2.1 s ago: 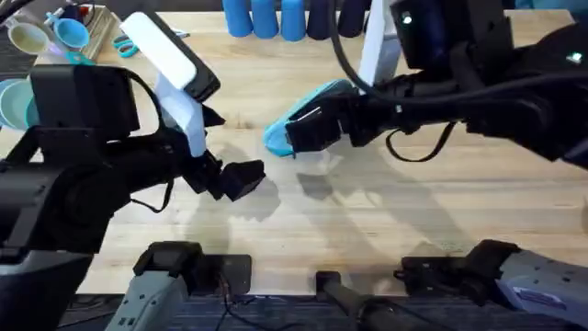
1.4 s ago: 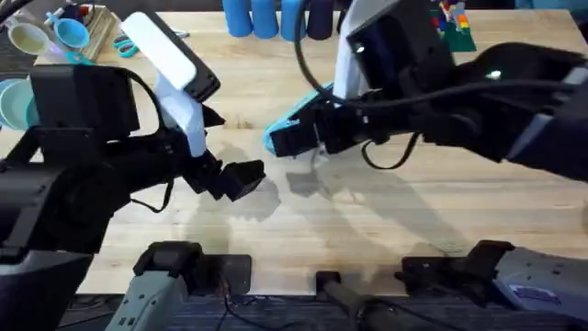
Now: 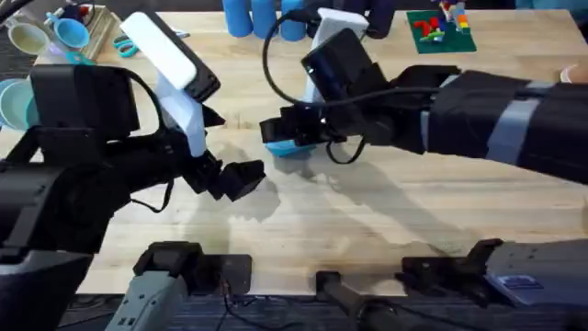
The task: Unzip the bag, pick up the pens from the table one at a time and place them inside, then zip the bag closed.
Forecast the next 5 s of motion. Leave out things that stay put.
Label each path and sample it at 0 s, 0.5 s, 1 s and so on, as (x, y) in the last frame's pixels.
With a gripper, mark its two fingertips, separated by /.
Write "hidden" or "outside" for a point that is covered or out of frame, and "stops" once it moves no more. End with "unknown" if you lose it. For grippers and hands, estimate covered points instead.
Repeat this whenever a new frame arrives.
robot's left gripper: (225, 122)/(259, 158) (225, 122)/(259, 158) (225, 122)/(259, 158) (225, 122)/(259, 158) (225, 122)/(259, 158) (225, 122)/(259, 158) (224, 114)/(259, 150) (238, 106)/(266, 147) (274, 111)/(287, 153) (276, 115)/(287, 154) (278, 124)/(282, 137)
robot's right gripper: (272, 134)/(300, 130) (274, 134)/(293, 132) (285, 131)/(288, 131) (286, 131)/(286, 131) (285, 113)/(285, 112) stops

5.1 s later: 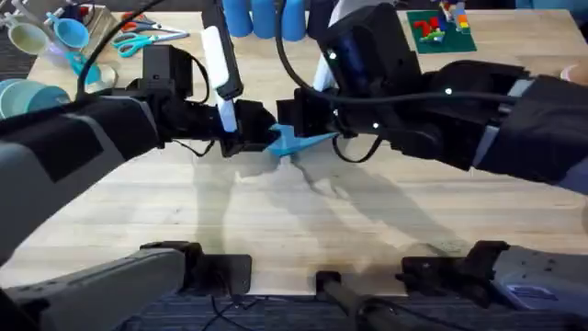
robot's left gripper: (280, 129)/(280, 131) (280, 130)/(280, 130) (280, 130)/(280, 130) (280, 130)/(280, 130) (280, 130)/(280, 130) (280, 130)/(280, 130) (280, 130)/(280, 130) (280, 130)/(280, 130) (280, 130)/(280, 130) (274, 111)/(285, 150) (258, 100)/(277, 136)
robot's right gripper: (285, 112)/(285, 112) (286, 113)/(286, 113) (305, 108)/(305, 108) (342, 89)/(343, 89) (372, 77)/(372, 77) (388, 93)/(388, 93) (397, 100)/(397, 100) (394, 61)/(435, 72) (387, 75)/(431, 78) (387, 76)/(431, 79) (387, 82)/(431, 84)

